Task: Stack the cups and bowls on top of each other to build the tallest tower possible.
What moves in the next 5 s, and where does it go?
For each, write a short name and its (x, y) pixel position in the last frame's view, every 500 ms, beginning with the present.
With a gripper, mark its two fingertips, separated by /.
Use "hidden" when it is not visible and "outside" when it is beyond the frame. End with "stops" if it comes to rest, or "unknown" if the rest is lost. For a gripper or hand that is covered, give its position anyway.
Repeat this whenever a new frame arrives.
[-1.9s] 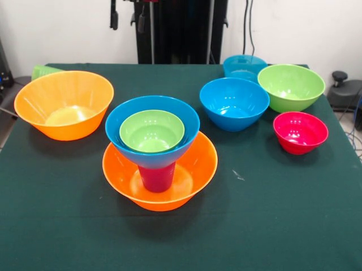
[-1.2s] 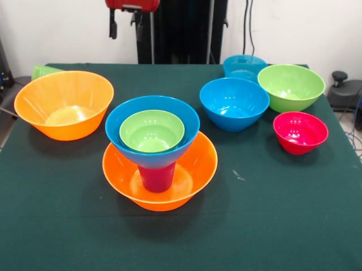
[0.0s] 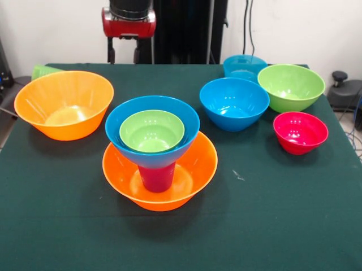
gripper: (135, 62)/(116, 62) (133, 74)/(114, 74) (133, 81)/(115, 81) (134, 85)/(116, 85) (126, 90)/(108, 90) (121, 101)/(104, 101) (119, 106)/(101, 107) (112, 108)/(94, 108) (110, 109)/(93, 107) (116, 111)/(99, 110) (118, 110)/(101, 109)

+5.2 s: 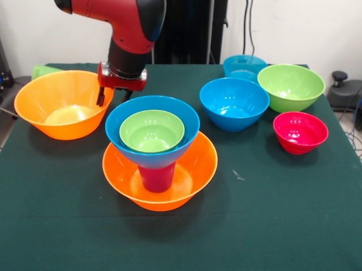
large orange bowl: (64, 104) (66, 104) (68, 103) (66, 101) (65, 100) (66, 99) (66, 87) (64, 71) (60, 52) (54, 28) (47, 6)
gripper: (120, 108)/(103, 107) (121, 106)/(104, 105) (121, 106)/(104, 104) (112, 104)/(108, 104) (107, 103)/(107, 103) (106, 100)/(106, 100) (109, 88)/(109, 88) (107, 71)/(107, 71) (106, 55)/(106, 55) (99, 28)/(99, 28) (95, 3)/(95, 3)

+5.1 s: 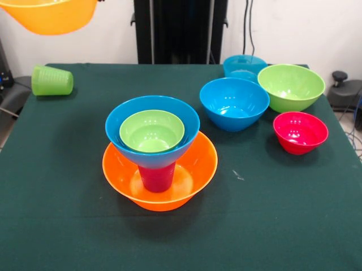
large orange bowl: (45, 2) (62, 3) (77, 4) (84, 2) (85, 8) (97, 23) (115, 42) (127, 52) (128, 50) (128, 47) (128, 42)
gripper: (95, 2)/(95, 2) outside (130, 2)/(130, 2) (137, 1)/(137, 1) (147, 3)/(147, 3) (152, 20)/(152, 20) (167, 42)/(167, 42) (180, 55)/(180, 55) (181, 53)/(181, 53) (183, 52)/(183, 52) (187, 46)/(187, 46)

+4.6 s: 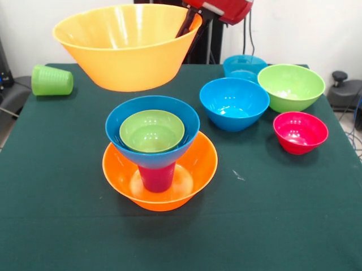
large orange bowl: (128, 46) (128, 41) (128, 41) (131, 52) (133, 68) (143, 70) (148, 68) (145, 66) (144, 67) (146, 80) (148, 87)
gripper: (183, 51)/(183, 51) (188, 45)/(188, 45) (189, 44)/(189, 44) (193, 57)/(193, 57) (196, 77)/(196, 77) (202, 79)/(202, 79) (209, 75)/(209, 75) (206, 73)/(206, 73) (204, 74)/(204, 74) (204, 86)/(204, 86) (202, 93)/(202, 93)

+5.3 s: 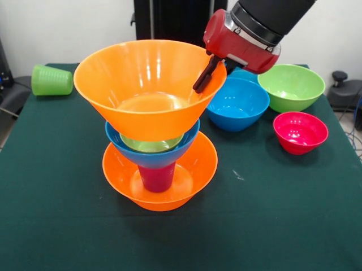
large orange bowl: (150, 88) (153, 88) (154, 88) (154, 91) (154, 94) (150, 94) (142, 91) (139, 94) (138, 97) (140, 97) (141, 98)
gripper: (204, 94)/(204, 94) (206, 93)/(206, 93) (207, 93)/(207, 93) (208, 97)/(208, 97) (209, 101)/(209, 101) (207, 101)/(207, 101) (199, 98)/(199, 98) (191, 100)/(191, 100) (190, 104)/(190, 104) stops

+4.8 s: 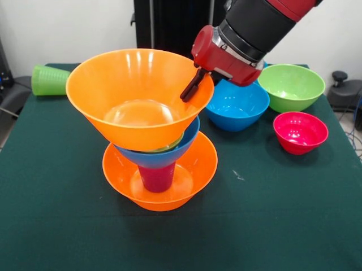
large orange bowl: (140, 98) (142, 98) (142, 99) (142, 99) (142, 100) (142, 100) (142, 100) (144, 100) (147, 98) (150, 93) (150, 88)
gripper: (190, 103)/(190, 103) (191, 103)/(191, 103) (191, 103)/(191, 103) (190, 104)/(190, 104) (190, 104)/(190, 104) (190, 104)/(190, 104) (189, 104)/(189, 104) (190, 104)/(190, 104) (195, 103)/(195, 103) (199, 98)/(199, 98) (200, 94)/(200, 94)

